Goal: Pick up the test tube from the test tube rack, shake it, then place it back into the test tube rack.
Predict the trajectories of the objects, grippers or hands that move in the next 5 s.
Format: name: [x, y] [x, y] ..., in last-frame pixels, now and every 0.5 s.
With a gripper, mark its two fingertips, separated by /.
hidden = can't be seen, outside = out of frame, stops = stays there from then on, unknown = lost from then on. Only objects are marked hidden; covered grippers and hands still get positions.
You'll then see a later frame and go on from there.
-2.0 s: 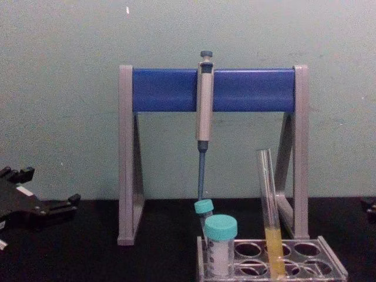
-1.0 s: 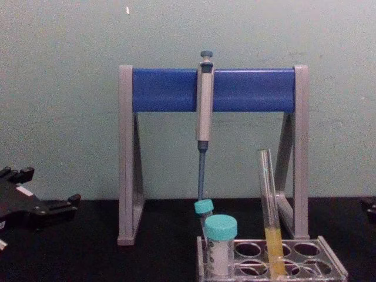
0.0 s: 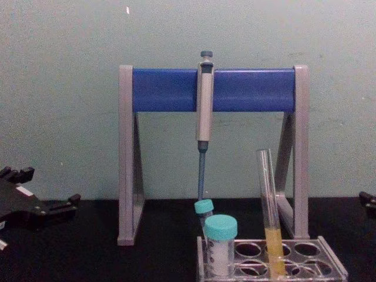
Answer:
robot's right gripper: [365, 196]/outside [354, 171]/outside [300, 148]/[338, 129] [255, 171]/[287, 153] [241, 186]/[274, 168] [242, 189]/[275, 172] [244, 188]/[278, 173] [246, 190]/[280, 173] [247, 189]/[278, 174] [254, 185]/[270, 177] [260, 183]/[268, 179]

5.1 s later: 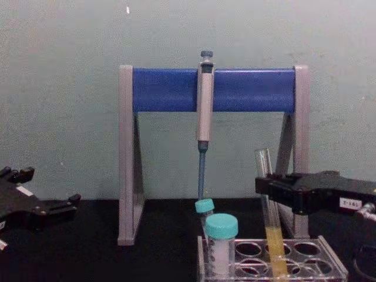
glass test tube with yellow liquid: [271, 217] [271, 216] [280, 190] [301, 138] [313, 129] [304, 129] [296, 135] [324, 140] [330, 138] [299, 131] [307, 140]
robot's right gripper: [260, 183]/[268, 179] [260, 183]/[268, 179] [271, 150]/[279, 147] [300, 96]/[309, 93] [310, 92]/[320, 89] [294, 92]/[303, 89] [284, 94]/[292, 90] [339, 104]/[346, 100] [327, 102]/[336, 98] [292, 88]/[299, 86] [300, 96]/[305, 94]

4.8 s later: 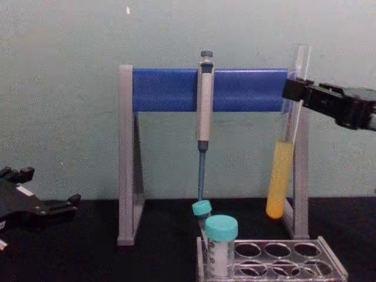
glass test tube with yellow liquid: [288, 132] [335, 152] [328, 139] [284, 134] [281, 136] [299, 133] [308, 130] [287, 131] [289, 146] [286, 161] [283, 174]
robot's right gripper: [288, 86]/[294, 85] [332, 105]/[338, 102] [325, 99]/[332, 95] [278, 94]/[285, 91] [276, 91]/[282, 88] [307, 100]/[313, 96] [301, 91]/[309, 88] [281, 89]/[287, 86] [285, 103]/[291, 100] [284, 121]/[290, 117] [280, 131]/[287, 127]

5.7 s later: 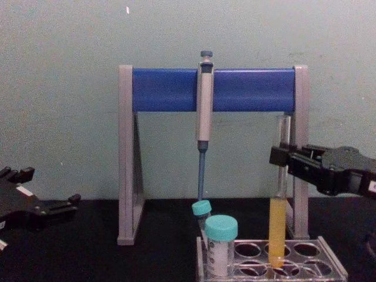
glass test tube with yellow liquid: [280, 192] [278, 200] [276, 208] [274, 215] [273, 217] [273, 218] [273, 218] [270, 218] stops
robot's right gripper: [274, 152]/[281, 148] [271, 164]/[277, 160] [269, 175]/[275, 171] [267, 181]/[273, 177] [265, 186]/[271, 181] [266, 185]/[272, 181] [265, 185]/[272, 181] [258, 189]/[274, 177] [254, 193]/[280, 174] [270, 158]/[300, 139] [334, 140]/outside

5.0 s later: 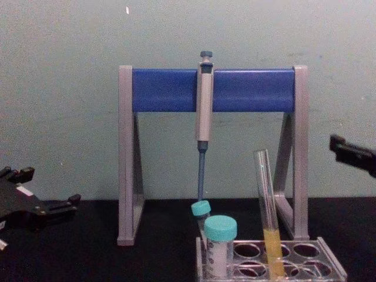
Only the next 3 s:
robot's right gripper: [334, 140]/outside [346, 199]/outside [348, 203]/outside stops

